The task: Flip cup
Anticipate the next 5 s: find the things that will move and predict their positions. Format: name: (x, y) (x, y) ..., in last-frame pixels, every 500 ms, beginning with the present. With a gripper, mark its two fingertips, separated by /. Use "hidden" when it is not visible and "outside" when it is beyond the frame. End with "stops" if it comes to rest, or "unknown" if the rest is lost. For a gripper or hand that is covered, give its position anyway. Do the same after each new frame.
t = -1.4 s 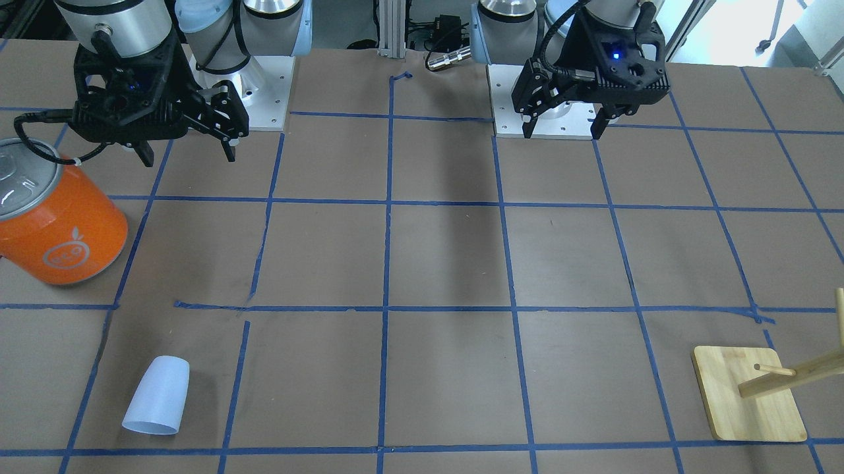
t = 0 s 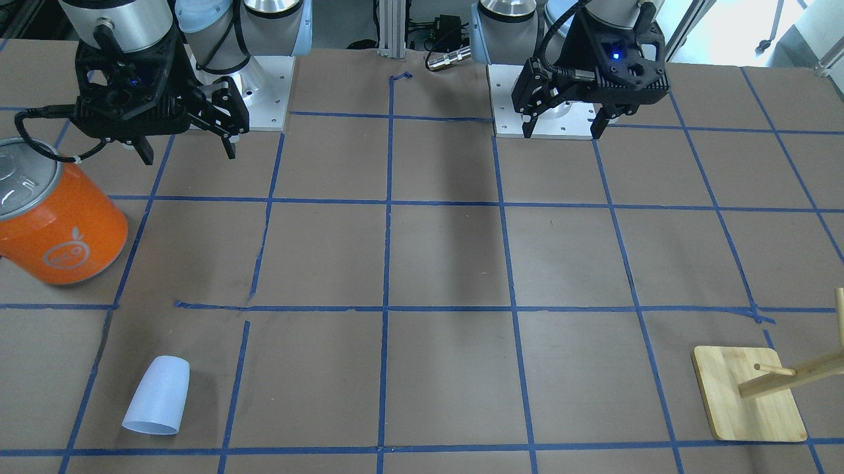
robot's right gripper: (230, 154)/(155, 159) (230, 155)/(154, 160) (232, 156)/(156, 161) (225, 162)/(150, 166) (181, 214)/(107, 213) (170, 290)/(100, 288) (181, 342)/(115, 341) (178, 378)/(116, 377) (179, 397)/(121, 394) (186, 401)/(130, 398) (188, 407)/(134, 404)

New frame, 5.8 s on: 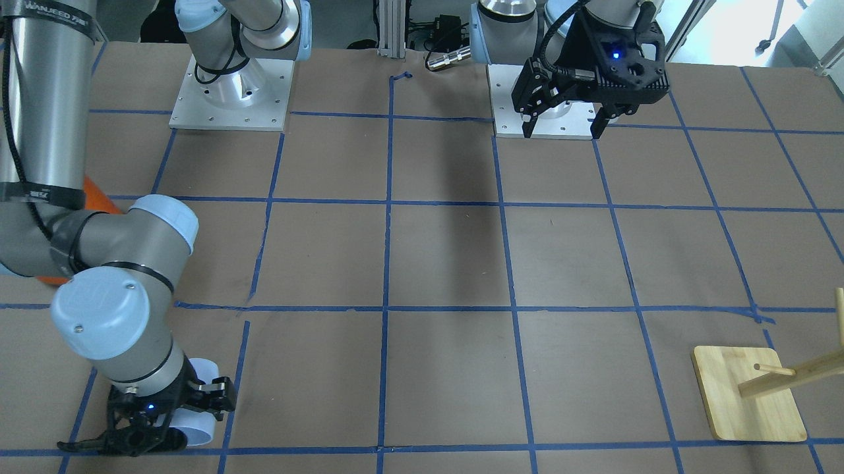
light blue cup: (193, 403) (296, 377) (392, 351) (419, 332) (442, 316) (451, 311) (458, 309) (460, 311) (465, 314) stops
robot's right gripper: (221, 414)/(168, 418) (326, 384)/(279, 406) (416, 341)/(384, 371) (444, 318)/(430, 353) (454, 300)/(453, 335) (461, 296)/(465, 331) (465, 294)/(470, 328) (465, 296)/(471, 330) (467, 297)/(474, 332) (466, 296)/(473, 337) (433, 310)/(432, 356)

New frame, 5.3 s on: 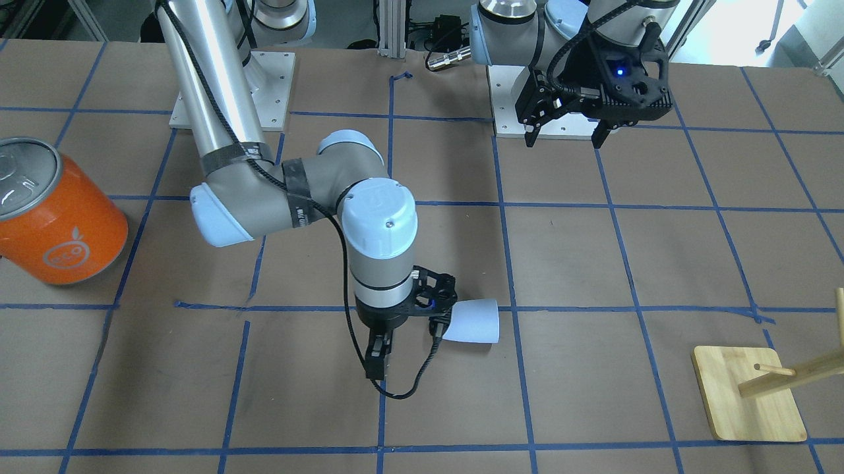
light blue cup: (470, 321) (468, 315) (467, 311) (467, 313) (467, 315) (492, 329) (518, 344) (547, 358) (580, 370) (612, 381) (612, 381)
robot's left gripper: (592, 147)/(531, 144) (587, 209)/(536, 203) (555, 278)/(513, 271) (513, 311)/(479, 301) (484, 308)/(456, 296) (462, 307)/(455, 304) (469, 316)/(467, 316) (563, 358)/(561, 358) (604, 370)/(601, 369) (602, 374)/(594, 373) (622, 364)/(575, 357)
robot's right gripper: (393, 320)/(383, 369) (261, 318)/(222, 372) (167, 243)/(92, 271) (186, 205)/(113, 204) (199, 193)/(128, 187) (215, 177)/(144, 172) stops

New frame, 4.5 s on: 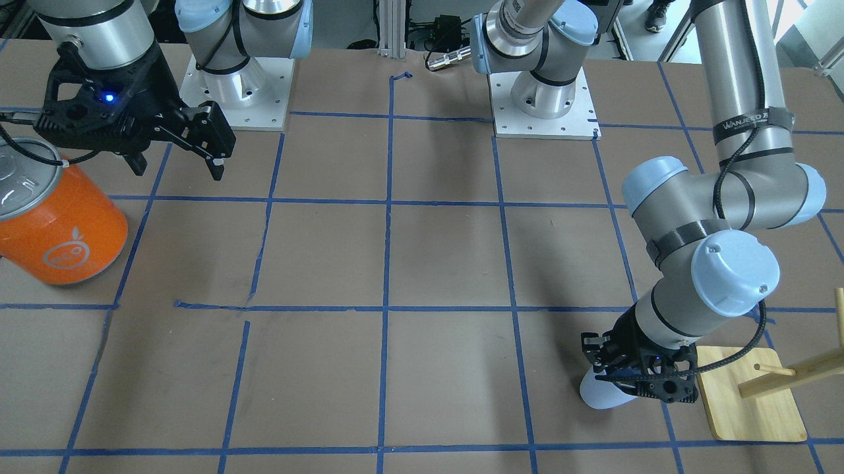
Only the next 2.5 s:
robot's left gripper: (601, 374)/(595, 373) (621, 367)/(577, 360) (624, 263)/(564, 251) (624, 174)/(563, 163) (619, 166)/(554, 161) (592, 167)/(525, 162)

